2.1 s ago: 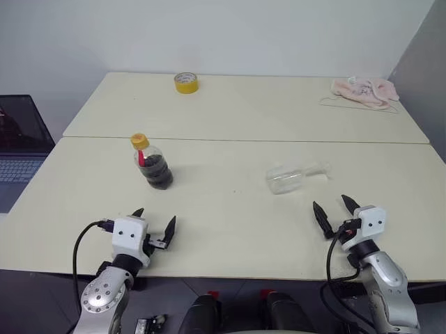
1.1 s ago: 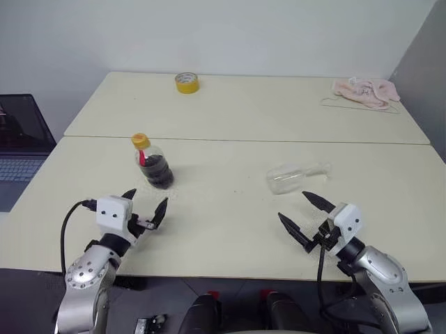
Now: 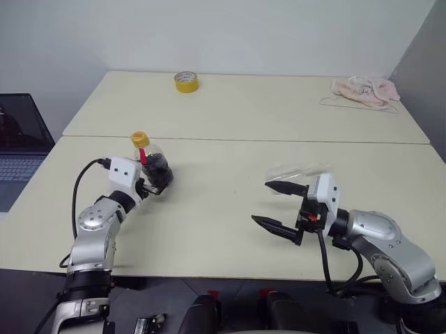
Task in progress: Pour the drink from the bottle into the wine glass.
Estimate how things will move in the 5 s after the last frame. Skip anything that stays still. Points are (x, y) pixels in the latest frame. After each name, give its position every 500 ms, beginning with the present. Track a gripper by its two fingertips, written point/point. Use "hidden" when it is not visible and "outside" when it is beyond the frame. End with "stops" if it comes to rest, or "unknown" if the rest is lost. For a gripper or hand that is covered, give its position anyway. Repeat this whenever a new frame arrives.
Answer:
plastic bottle of dark drink: (153, 164) (156, 162) (164, 161) (189, 161) (207, 160) (210, 162) (214, 172) (219, 181) (213, 170) (208, 161) (206, 157)
yellow bottle cap: (139, 141) (146, 141) (157, 141) (187, 144) (212, 146) (215, 147) (218, 156) (222, 165) (216, 155) (214, 148) (214, 145)
left gripper: (142, 163)/(172, 172) (147, 158)/(174, 165) (155, 157)/(179, 164) (180, 156)/(202, 163) (199, 154)/(219, 161) (201, 155)/(221, 164) (206, 163)/(226, 174) (210, 171)/(231, 184) (204, 163)/(224, 175) (200, 154)/(219, 164) (198, 150)/(217, 159)
right gripper: (252, 216)/(265, 184) (242, 198)/(257, 167) (233, 178)/(251, 150) (219, 156)/(241, 132) (207, 147)/(229, 128) (207, 153)/(224, 134) (212, 166)/(226, 144) (217, 178)/(227, 155) (216, 176)/(226, 148) (203, 157)/(223, 134) (200, 148)/(223, 130)

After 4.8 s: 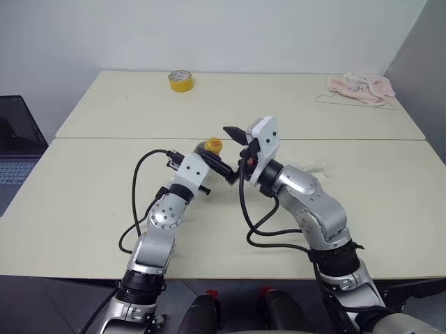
plastic bottle of dark drink: (206, 157) (206, 157) (206, 155) (212, 174) (212, 186) (210, 175) (209, 170) (208, 169) stops
yellow bottle cap: (214, 145) (213, 144) (214, 142) (217, 159) (214, 167) (211, 155) (211, 151) stops
left gripper: (198, 151)/(217, 159) (198, 150)/(217, 158) (198, 148)/(218, 157) (205, 165)/(224, 178) (206, 177)/(224, 192) (202, 167)/(221, 180) (200, 163)/(220, 175) (200, 163)/(220, 174) (199, 161)/(219, 172) stops
right gripper: (197, 148)/(223, 127) (204, 148)/(224, 133) (206, 145)/(219, 136) (211, 168)/(219, 151) (212, 187)/(216, 152) (203, 168)/(216, 140) (201, 157)/(218, 135) (203, 148)/(222, 127) (201, 152)/(220, 130) (203, 153)/(221, 131) (209, 150)/(228, 129)

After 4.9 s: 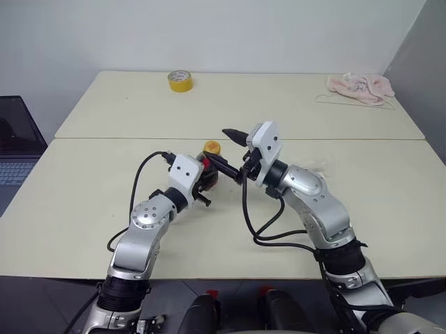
yellow bottle cap: (212, 148) (203, 146) (205, 147) (206, 148) (206, 148) (207, 148) stops
left gripper: (199, 161)/(218, 172) (190, 159)/(210, 170) (191, 160)/(212, 170) (192, 160)/(213, 170) stops
right gripper: (203, 151)/(222, 130) (236, 144)/(256, 127) (217, 147)/(236, 128) (198, 150)/(217, 129) (222, 148)/(241, 130) (219, 148)/(238, 130) (207, 150)/(226, 130) (208, 153)/(226, 132) (208, 152)/(226, 133) (203, 152)/(221, 135) (202, 152)/(215, 139)

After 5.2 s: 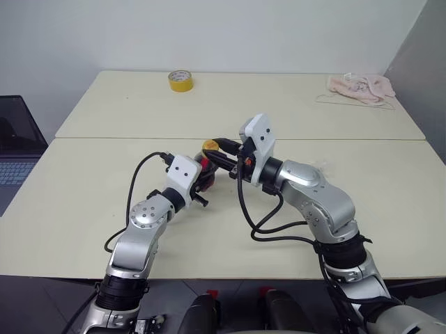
plastic bottle of dark drink: (205, 168) (213, 168) (215, 173) (217, 161) (200, 160) (183, 159) (166, 159) (163, 160) (159, 161) stops
yellow bottle cap: (210, 148) (217, 147) (226, 138) (318, 169) (328, 180) (337, 192) hidden hidden hidden hidden hidden
left gripper: (195, 161)/(215, 172) (205, 160)/(224, 173) (207, 164)/(228, 177) (208, 155)/(229, 165) (189, 156)/(212, 164) (171, 157)/(195, 163) (154, 159)/(179, 164) (149, 160)/(179, 166) (145, 161)/(178, 168) (141, 173)/(176, 179) (183, 198)/(208, 210)
right gripper: (203, 150)/(213, 139) (210, 150)/(218, 137) (220, 143)/(229, 131) (310, 170)/(323, 164) (285, 175)/(301, 161) (260, 180)/(279, 158) (233, 182)/(252, 155) (226, 183)/(245, 156) (220, 184)/(237, 157) (231, 202)/(245, 170) (290, 203)/(308, 177)

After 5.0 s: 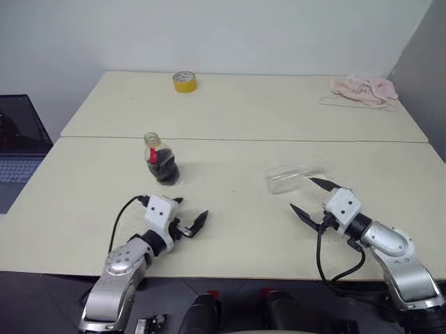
clear wine glass: (296, 177) (296, 177) (296, 177) (296, 177) (291, 173) (278, 157) (240, 154) (241, 170) (242, 178) stops
left gripper: (183, 198)/(208, 210) (224, 175)/(245, 196) (232, 173)/(252, 194) (236, 171)/(256, 193) (234, 173)/(255, 193) (211, 195)/(231, 218) (205, 202)/(222, 227) (197, 193)/(215, 218) (193, 187)/(213, 212) (192, 184)/(213, 207) (150, 185)/(181, 196)
right gripper: (290, 203)/(308, 177) (312, 180)/(332, 155) (311, 179)/(321, 155) (305, 170)/(313, 146) (305, 166)/(305, 154) (289, 164)/(293, 154) (226, 169)/(237, 169) (227, 184)/(238, 182) (230, 196)/(248, 183) (242, 205)/(258, 181) (255, 228)/(268, 193)

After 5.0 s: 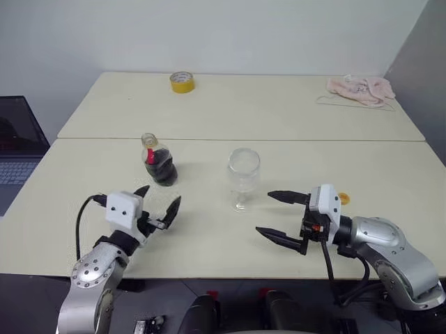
plastic bottle of dark drink: (159, 161) (159, 161) (159, 161) (159, 161) (162, 161) (190, 140) (212, 125) (218, 130) (221, 131) (224, 126) (224, 123)
left gripper: (150, 185)/(181, 196) (138, 170)/(169, 178) (144, 163)/(175, 171) (148, 161)/(178, 169) (153, 159)/(176, 165) (180, 137)/(199, 148) (203, 120)/(217, 134) (210, 120)/(215, 138) (220, 119)/(216, 139) (227, 113)/(218, 136) (229, 110)/(219, 134)
right gripper: (255, 228)/(268, 193) (246, 222)/(258, 187) (242, 221)/(254, 184) (249, 208)/(263, 171) (249, 206)/(263, 168) (258, 206)/(273, 171) (245, 205)/(262, 170) (242, 188)/(262, 157) (246, 189)/(266, 159) stops

